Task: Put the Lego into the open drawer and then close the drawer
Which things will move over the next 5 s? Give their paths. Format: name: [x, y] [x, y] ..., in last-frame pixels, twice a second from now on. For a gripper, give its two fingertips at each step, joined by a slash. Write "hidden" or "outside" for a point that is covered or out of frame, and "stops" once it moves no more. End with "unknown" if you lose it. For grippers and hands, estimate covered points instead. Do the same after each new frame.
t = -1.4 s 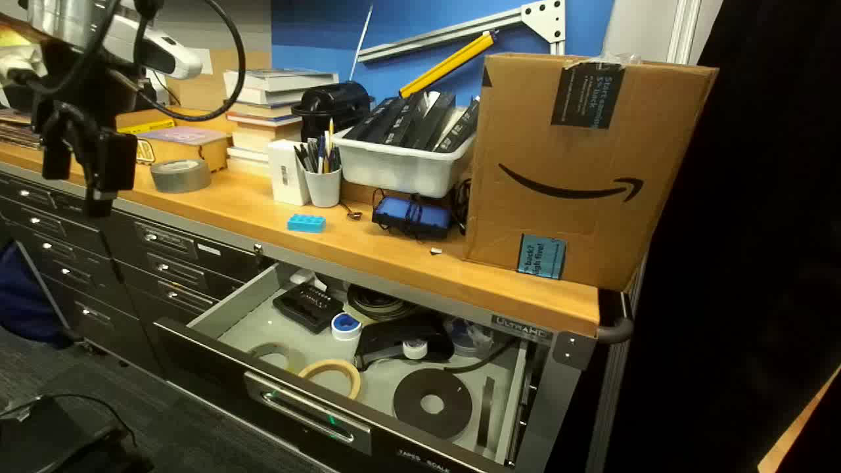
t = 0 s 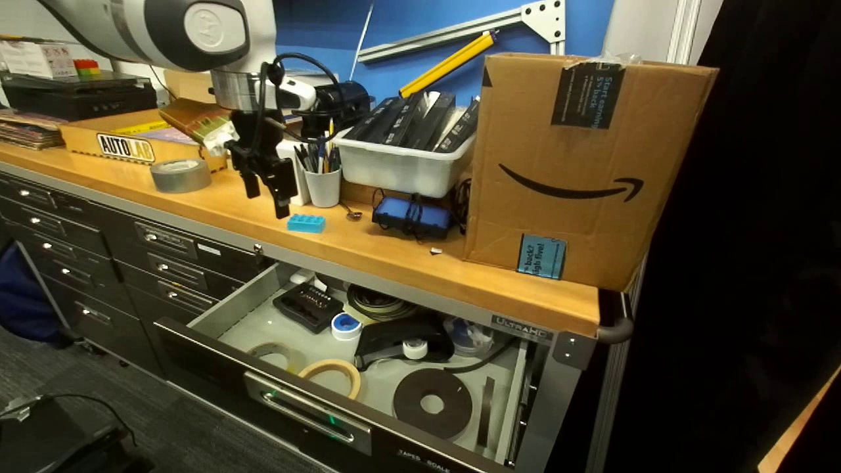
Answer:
blue Lego brick: [306, 223] [306, 223] [307, 224] [306, 234] [296, 275] [291, 309] [292, 331] hidden hidden hidden hidden
black drawer with silver handle: [355, 368] [355, 368] [355, 368] [355, 368] [355, 368] [355, 368] [355, 368] [355, 368] [365, 362] [388, 345] [399, 326]
gripper: [284, 217]/[256, 198] [311, 223]/[287, 205] [315, 235]/[298, 217] [308, 235]/[301, 225] [302, 261]/[299, 251] [285, 325]/[286, 310] [280, 343]/[287, 305] [198, 427]/[205, 372] outside/[199, 424] [263, 424]/[278, 380] [307, 373]/[323, 341]

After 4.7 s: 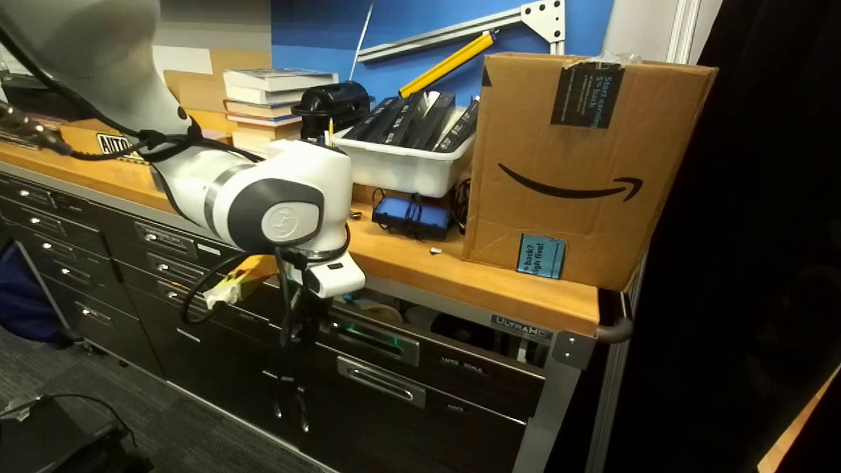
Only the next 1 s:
gripper: [289, 391]/[305, 354] [316, 362]/[329, 332] [295, 339]/[299, 308]

